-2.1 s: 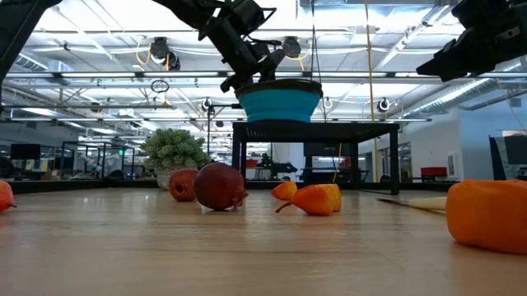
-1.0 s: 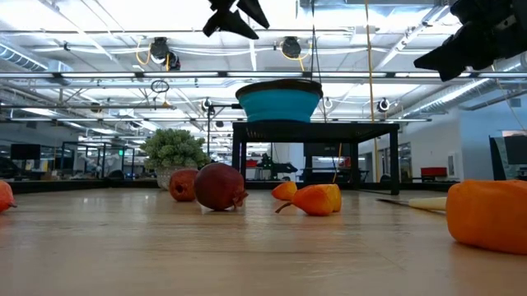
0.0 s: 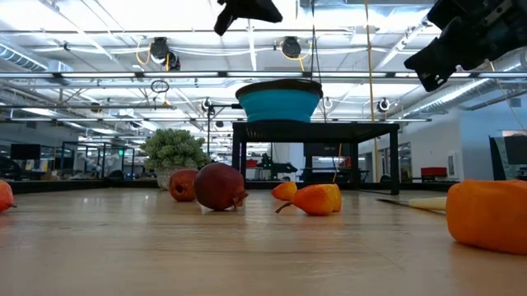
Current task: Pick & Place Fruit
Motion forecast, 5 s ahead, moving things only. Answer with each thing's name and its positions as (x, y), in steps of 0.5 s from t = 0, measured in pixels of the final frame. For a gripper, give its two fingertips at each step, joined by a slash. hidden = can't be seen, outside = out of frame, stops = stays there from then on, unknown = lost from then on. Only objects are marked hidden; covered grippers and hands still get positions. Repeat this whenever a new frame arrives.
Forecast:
robot's left gripper: (279, 21)/(280, 21) (233, 27)/(234, 27) (179, 24)/(179, 23) (150, 31)/(149, 31) (136, 32)/(135, 32) (127, 45)/(126, 44) (121, 47)/(120, 46) stops
robot's right gripper: (406, 65)/(406, 65) (385, 46)/(385, 46) (365, 9)/(365, 9) outside outside (342, 20)/(342, 20) (375, 53)/(375, 53) (417, 95)/(417, 95) (404, 94)/(414, 100) (397, 90)/(426, 108) (416, 157)/(454, 172)

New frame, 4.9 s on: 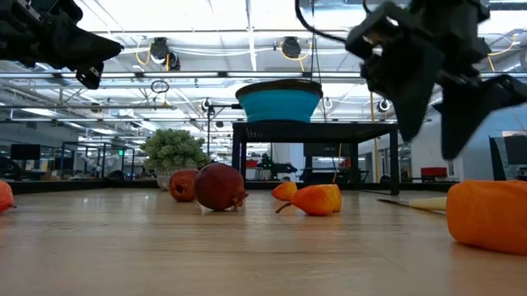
orange toy fruit: (495, 215) (495, 215) (495, 215) (495, 215) (495, 215) (495, 215) (495, 215) (495, 215) (495, 214) (492, 212) (439, 167)
robot's right gripper: (410, 143)/(446, 159) (405, 155)/(442, 175) (471, 90)/(471, 141) (475, 83)/(423, 125) (473, 84)/(401, 116) outside/(441, 166) outside/(426, 179) outside/(430, 219) outside/(431, 219) (521, 227)/(445, 220) (453, 188)/(399, 187)

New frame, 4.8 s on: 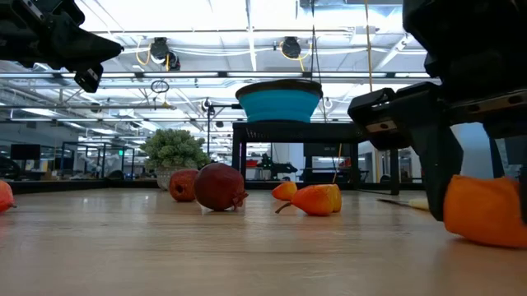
orange toy fruit: (488, 210) (364, 102) (303, 0) hidden hidden hidden hidden (278, 0) (285, 37) (293, 50) (295, 71)
robot's left gripper: (121, 51)/(120, 49) (121, 51)/(119, 49) (121, 51)/(119, 49) (121, 51)/(119, 49) (121, 51)/(119, 49) (121, 51)/(120, 49) (121, 51)/(120, 49) (121, 51)/(120, 49) (123, 53)/(122, 52) (126, 56)/(125, 55) (128, 58)/(127, 57)
robot's right gripper: (507, 223)/(436, 217) (363, 93)/(335, 104) outside outside outside outside outside outside (278, 24)/(284, 36) (289, 40)/(295, 46) (287, 72)/(293, 77)

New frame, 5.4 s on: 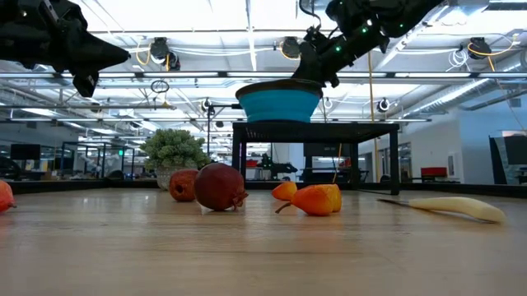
robot's left gripper: (129, 58)/(128, 56) (130, 59)/(129, 57) (130, 59)/(129, 57) (129, 59)/(129, 57) (129, 59)/(129, 58) (129, 59)/(129, 58) (131, 43)/(130, 41) (152, 43)/(152, 42) (194, 35)/(195, 35) (219, 25)/(219, 24) (221, 32)/(221, 32)
robot's right gripper: (287, 83)/(293, 86) (287, 84)/(292, 87) (289, 88)/(294, 91) (289, 88)/(294, 91) (288, 80)/(295, 85) (304, 47)/(307, 50) (336, 31)/(336, 32) (369, 9)/(369, 10) (399, 11)/(399, 11) (417, 24)/(417, 24) (418, 39)/(418, 39)

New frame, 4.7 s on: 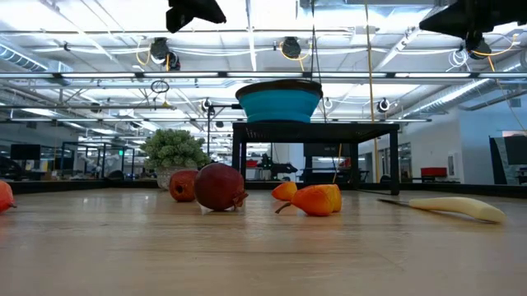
robot's left gripper: (224, 22)/(224, 22) (204, 43)/(204, 43) (134, 75)/(134, 74) (46, 112)/(42, 112) outside (15, 139)/outside (43, 146)/outside (7, 179)/outside outside outside outside
robot's right gripper: (420, 27)/(420, 27) (416, 46)/(416, 46) (415, 49)/(415, 49) stops

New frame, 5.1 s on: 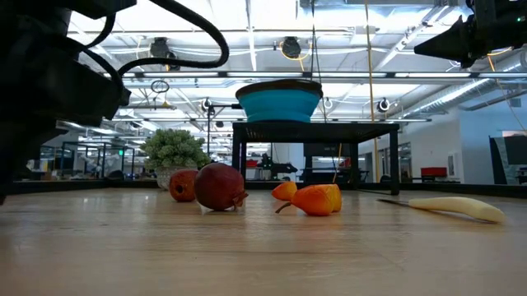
robot's left gripper: outside (68, 152)/(60, 153) (29, 115)/(3, 99) outside outside outside outside outside outside outside outside

